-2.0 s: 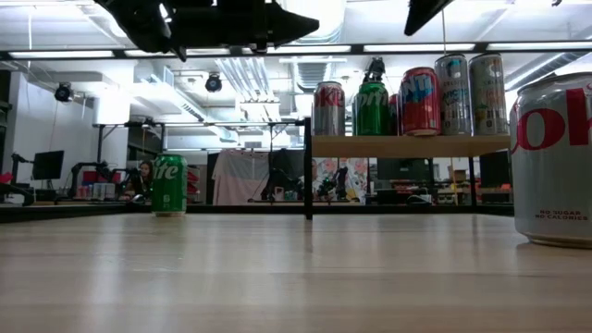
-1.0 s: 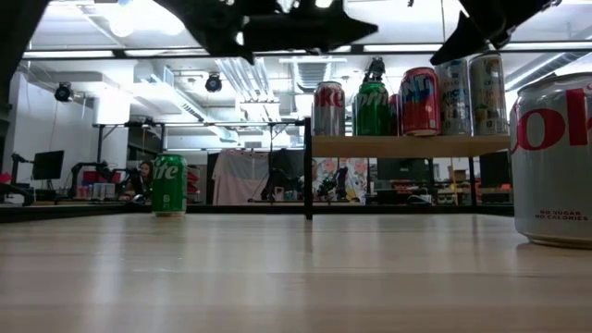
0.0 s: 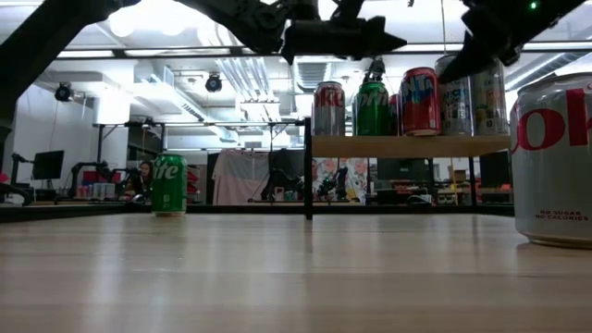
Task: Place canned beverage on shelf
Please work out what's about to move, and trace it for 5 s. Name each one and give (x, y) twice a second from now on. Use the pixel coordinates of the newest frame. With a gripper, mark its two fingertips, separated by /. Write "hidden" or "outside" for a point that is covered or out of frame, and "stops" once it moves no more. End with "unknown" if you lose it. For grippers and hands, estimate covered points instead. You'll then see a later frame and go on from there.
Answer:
robot's left gripper: (401, 42)/(403, 42) (402, 33)/(404, 33) (409, 46)/(411, 46) (413, 56)/(415, 56) (414, 61)/(416, 61) (421, 57)/(423, 57) (413, 38)/(414, 37) (373, 8)/(374, 6) (312, 3)/(313, 2) (298, 10)/(298, 9) (298, 9)/(298, 9)
robot's right gripper: (439, 80)/(439, 80) (443, 94)/(443, 94) (442, 90)/(442, 90) (435, 82)/(435, 82) (423, 88)/(423, 88) (427, 83)/(427, 83) (430, 82)/(430, 82) (416, 70)/(416, 70) (395, 52)/(395, 52) (388, 45)/(388, 45) (376, 31)/(377, 31)

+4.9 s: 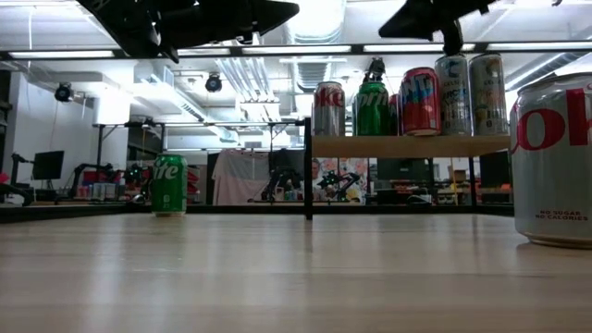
robot's right gripper: (379, 35)/(379, 35) (387, 39)/(387, 39) (407, 46)/(407, 46) (400, 64)/(400, 64) (409, 68)/(409, 68) (408, 63)/(408, 63) (386, 74)/(387, 74) (400, 79)/(400, 79) (404, 79)/(404, 79) (400, 76)/(400, 76) (410, 77)/(410, 77)

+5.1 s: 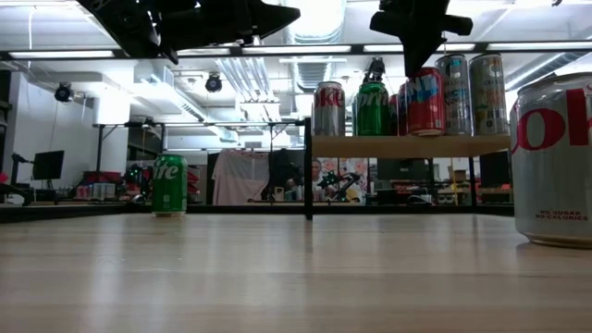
robot's right gripper: (410, 77)/(410, 77) (402, 61)/(402, 61) (425, 61)/(425, 61) (426, 65)/(426, 65) (426, 65)/(426, 65) (426, 68)/(426, 68) (429, 72)/(429, 72) (427, 65)/(427, 65) (426, 66)/(426, 66) (427, 67)/(427, 67) (417, 52)/(417, 52)

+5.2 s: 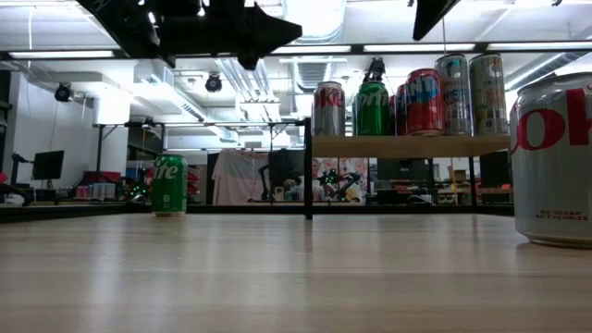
robot's left gripper: (301, 31)/(301, 30) (303, 47)/(303, 44) (265, 94)/(266, 92) (275, 78)/(275, 76) (277, 74)/(278, 71) (278, 71)/(279, 69) (279, 69)/(280, 66) stops
robot's right gripper: (416, 41)/(416, 41) (420, 12)/(420, 12) (465, 57)/(465, 57) (480, 67)/(475, 73) (519, 44)/(487, 73) (580, 22)/(531, 62) (569, 38)/(523, 76) outside/(554, 88) outside/(558, 105) (582, 43)/(534, 74) (580, 78)/(534, 99)

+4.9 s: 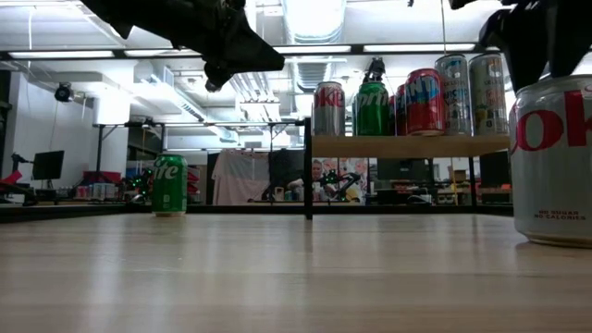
silver Diet Coke can: (557, 161) (559, 161) (561, 160) (561, 160) (559, 160) (556, 159) (488, 143) (402, 123) (332, 108) (320, 109) (309, 106)
robot's left gripper: (280, 66)/(281, 64) (280, 66)/(281, 64) (280, 66)/(281, 64) (280, 66)/(281, 64) (282, 66)/(283, 64) (291, 79)/(292, 77) (297, 66)/(299, 61) (312, 89)/(317, 75) (309, 120)/(319, 122) (308, 124)/(318, 125) (319, 116)/(333, 111)
robot's right gripper: (576, 74)/(534, 95) outside/(552, 92) outside/(558, 87) (580, 70)/(553, 98) (588, 88)/(554, 113) (583, 145)/(538, 153) (493, 125)/(467, 127) (354, 87)/(359, 86) (320, 87)/(331, 88) (305, 92)/(320, 94) (292, 82)/(308, 90)

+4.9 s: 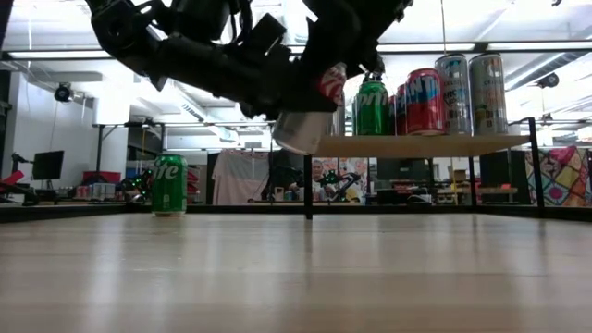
silver Diet Coke can: (310, 106) (305, 103) (283, 75) (243, 22) (237, 25) (231, 29) (239, 17) (244, 14) (259, 9) (289, 15) (322, 33)
robot's left gripper: (315, 117)/(331, 113) (320, 116)/(331, 112) (303, 88)/(311, 76) (263, 10)/outside (245, 27)/(241, 2) (253, 38)/(254, 20) (261, 16)/outside (268, 16)/outside (265, 20)/outside (250, 39)/(267, 29) (244, 37)/(258, 29)
robot's right gripper: (294, 84)/(310, 91) (291, 83)/(308, 90) (300, 35)/(311, 46) (277, 0)/(284, 17) outside/(267, 2) outside outside outside outside outside outside/(326, 3)

